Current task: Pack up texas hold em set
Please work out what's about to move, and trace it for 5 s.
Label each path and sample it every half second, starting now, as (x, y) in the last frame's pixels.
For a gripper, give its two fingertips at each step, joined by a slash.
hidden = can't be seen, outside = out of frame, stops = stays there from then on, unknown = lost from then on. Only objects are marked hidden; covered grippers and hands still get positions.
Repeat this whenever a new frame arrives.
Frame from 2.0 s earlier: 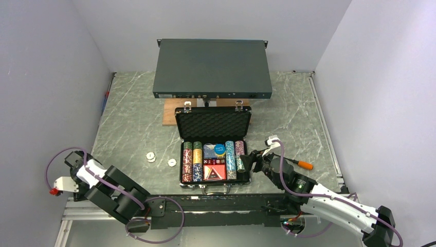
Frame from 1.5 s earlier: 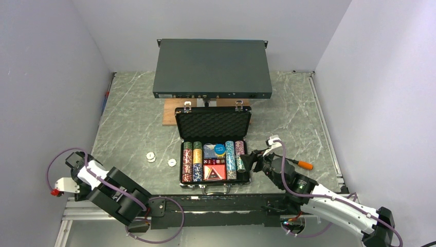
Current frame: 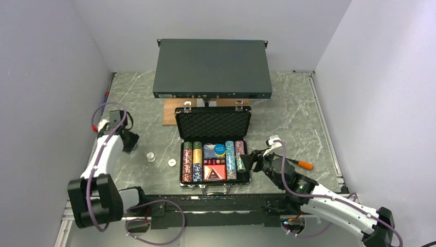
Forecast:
robot's left gripper: (131, 149)/(134, 143) (149, 143)/(154, 139) (148, 154)/(153, 149) (147, 156)/(153, 150) (142, 157)/(152, 146) (169, 167)/(177, 153) (170, 165)/(175, 154) (170, 167)/(174, 158) (170, 167)/(175, 159) (166, 172)/(171, 162) (168, 170)/(171, 163)

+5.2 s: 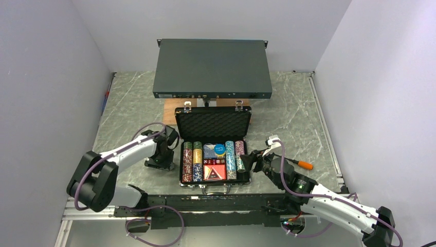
white poker chip: (171, 166) hidden (152, 157) (151, 156) (151, 156) (151, 156) (151, 156) (151, 156) (151, 156) (151, 156) hidden
robot's left gripper: (168, 170)/(170, 163) (159, 168)/(162, 161) (147, 159)/(151, 152) (147, 159)/(152, 152) (142, 162)/(152, 148) (137, 153)/(152, 139) (145, 168)/(151, 149) (148, 168)/(153, 150) (148, 167)/(153, 151) (149, 167)/(152, 153) (149, 166)/(152, 155)
robot's right gripper: (241, 155)/(251, 152) (241, 155)/(251, 152) (241, 155)/(251, 152) (241, 155)/(251, 152) (240, 156)/(252, 152) (233, 159)/(247, 153) stops

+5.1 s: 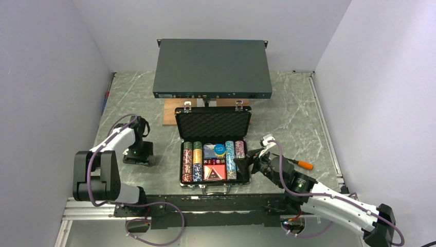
robot's left gripper: (149, 166)/(151, 155) (147, 168)/(153, 151) (135, 159)/(153, 148) (135, 155)/(153, 148) (137, 160)/(155, 152) (140, 161)/(157, 153) (143, 163)/(159, 157) (145, 160)/(159, 156) (148, 160)/(158, 157) (144, 164)/(156, 158) (148, 161)/(157, 157)

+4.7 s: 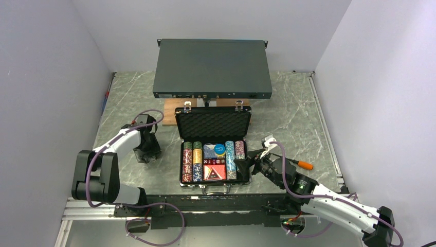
robot's left gripper: (146, 162)/(157, 157) (148, 161)/(157, 157) (149, 160)/(157, 157) (149, 160)/(157, 157) (145, 164)/(158, 159) (143, 163)/(155, 150) (147, 170)/(150, 150) (151, 170)/(153, 152) (150, 168)/(152, 152) (152, 165)/(153, 151) (153, 163)/(154, 155)

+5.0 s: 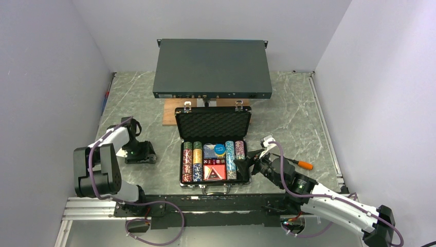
white poker chip: (151, 158) (151, 158) (151, 158) (149, 159) (152, 155) (179, 156) (204, 158) (209, 162) (211, 162) (213, 162) (218, 162)
robot's left gripper: (153, 163)/(153, 155) (151, 166)/(152, 155) (152, 162)/(152, 156) (148, 163)/(149, 156) (152, 158)/(154, 151) (183, 158)/(189, 154) (202, 157)/(208, 153) (207, 162)/(213, 158) (210, 163)/(216, 159) (210, 164)/(216, 160) (205, 168)/(216, 159)
robot's right gripper: (234, 160)/(247, 153) (234, 160)/(247, 153) (234, 159)/(247, 152) (234, 160)/(247, 153) (234, 161)/(247, 154) (225, 163)/(238, 156) (213, 159)/(222, 157) (211, 160)/(218, 159) (211, 163)/(214, 162) stops

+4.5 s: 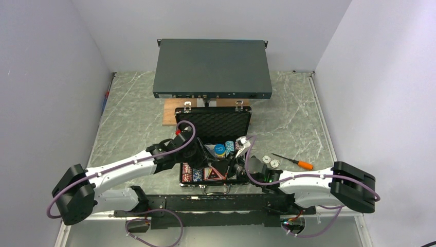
robot's left gripper: (210, 164)/(216, 160) (204, 168)/(215, 159) (180, 154)/(195, 148) (159, 156)/(174, 150) (152, 164)/(169, 155) (154, 164)/(169, 153) (156, 164)/(171, 154) (155, 165)/(171, 155) (153, 169)/(169, 156) (149, 175)/(160, 158) (146, 170)/(155, 157)
robot's right gripper: (212, 163)/(213, 163) (215, 163)/(215, 163) (229, 159)/(229, 158) (240, 158)/(240, 157) (248, 170)/(249, 170) (246, 171)/(246, 170) (244, 171)/(244, 170) (243, 170)/(244, 165) (242, 168)/(246, 153) (238, 155)/(252, 137) (234, 155)/(251, 139)

